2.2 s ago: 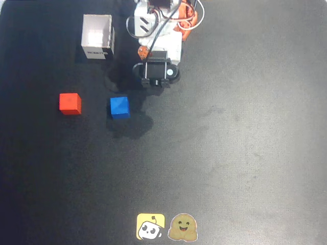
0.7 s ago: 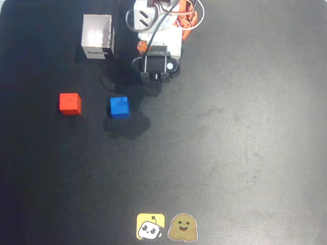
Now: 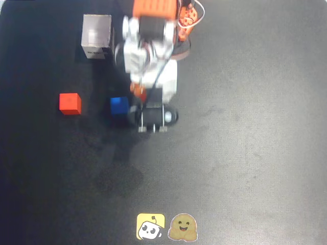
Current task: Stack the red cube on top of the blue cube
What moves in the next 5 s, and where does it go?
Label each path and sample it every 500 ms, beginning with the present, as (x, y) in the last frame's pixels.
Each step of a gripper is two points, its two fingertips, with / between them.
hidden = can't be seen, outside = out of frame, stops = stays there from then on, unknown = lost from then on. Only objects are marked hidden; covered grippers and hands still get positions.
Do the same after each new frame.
gripper: (154, 116)/(155, 116) (122, 127)/(122, 127) (69, 127)/(69, 127) (44, 132)/(44, 132) (55, 126)/(55, 126) (60, 113)/(60, 113) (72, 105)/(79, 93) (64, 110)/(66, 97) (73, 115)/(75, 95) (78, 118)/(80, 104) (82, 111)/(84, 101)

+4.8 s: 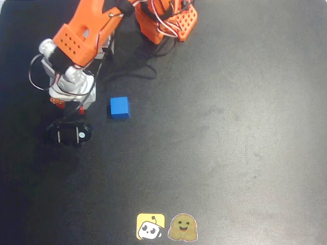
red cube: (73, 103) (72, 91) (84, 84) (109, 86) (112, 90) (112, 100) (114, 100) (116, 101) (118, 101) stops
gripper: (78, 118)/(79, 108) (76, 104)/(78, 94) (87, 95)/(90, 85) (114, 97)/(116, 87) (118, 107)/(120, 97) (118, 117)/(120, 107) (120, 117)/(122, 107) (123, 113)/(125, 103) (123, 113)/(125, 103) (124, 114)/(128, 95) (130, 95)/(132, 85)

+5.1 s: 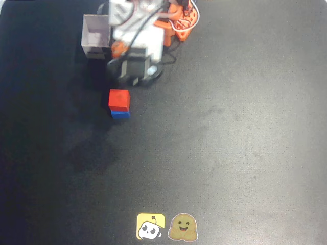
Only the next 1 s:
gripper: (134, 91)/(135, 88) (152, 85)/(152, 85) (155, 88)/(155, 88)

